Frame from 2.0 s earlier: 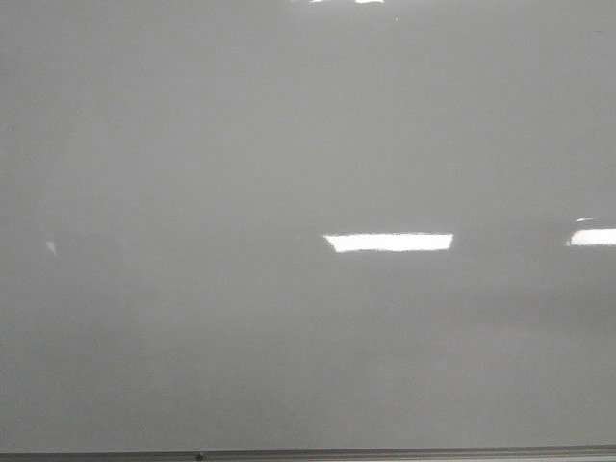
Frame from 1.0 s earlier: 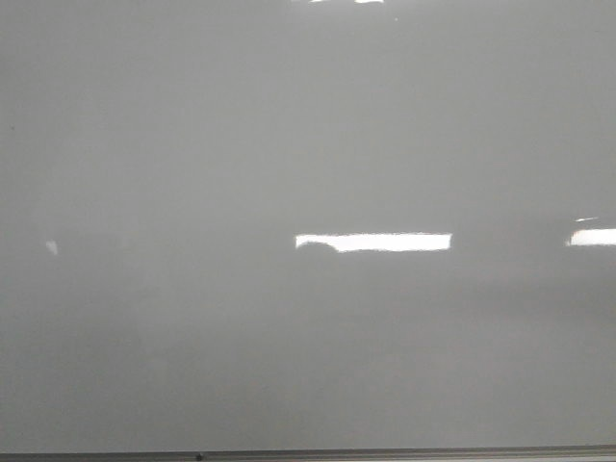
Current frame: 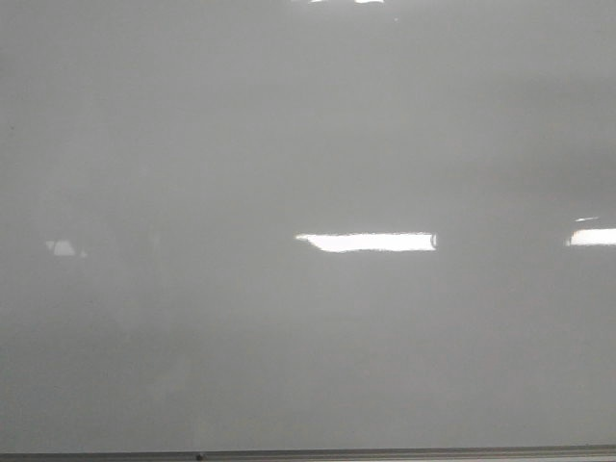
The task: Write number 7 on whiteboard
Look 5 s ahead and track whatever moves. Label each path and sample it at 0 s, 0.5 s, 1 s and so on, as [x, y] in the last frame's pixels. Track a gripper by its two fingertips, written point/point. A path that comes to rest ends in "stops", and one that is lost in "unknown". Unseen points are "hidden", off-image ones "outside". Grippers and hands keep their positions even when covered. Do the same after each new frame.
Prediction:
whiteboard marker with taped red magnet: hidden hidden hidden hidden hidden hidden hidden hidden hidden [61, 13] [215, 76]
left gripper: outside outside outside outside outside outside [6, 111]/[1, 104] [10, 93]/[4, 79] [15, 76]/[8, 54] [41, 76]/[34, 46] [173, 164]/[168, 117]

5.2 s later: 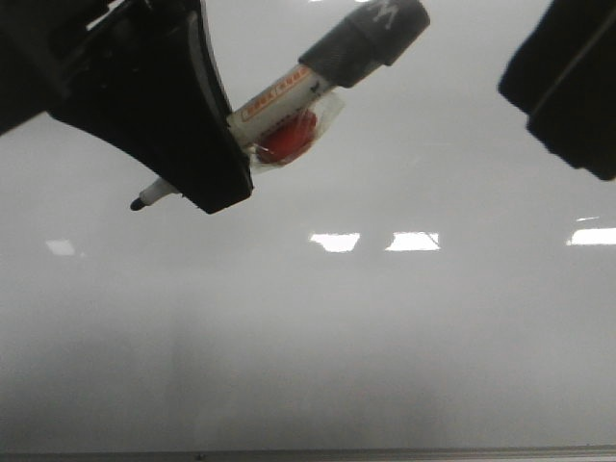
whiteboard marker with taped red magnet: [283, 104] [286, 102] [288, 103] [292, 103] [473, 7] [441, 12] [401, 40] [409, 59] [419, 76] [429, 78] [501, 66]
left gripper: [231, 202]/[227, 149] [236, 200]/[231, 149] [229, 183]/[231, 123] [221, 166]/[231, 96] outside outside outside outside outside outside [320, 179]/[294, 67]
right gripper: [553, 149]/[512, 99] [354, 130]/[334, 82] [347, 112]/[325, 71] [342, 94]/[318, 60] outside outside [429, 36]/[420, 23] [437, 58]/[428, 43] [452, 75]/[442, 59] [479, 68]/[463, 49] [586, 37]/[553, 13]

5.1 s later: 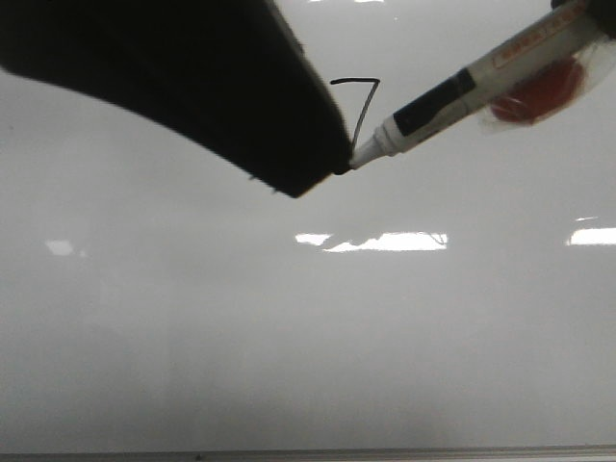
whiteboard marker with taped red magnet: [516, 64] [515, 61] [512, 60] [488, 64] [117, 16] hidden hidden hidden hidden hidden hidden
left gripper: [320, 179]/[294, 67] [445, 202]/[412, 87] [461, 202]/[439, 105] [426, 193]/[408, 113] outside outside outside outside outside outside outside

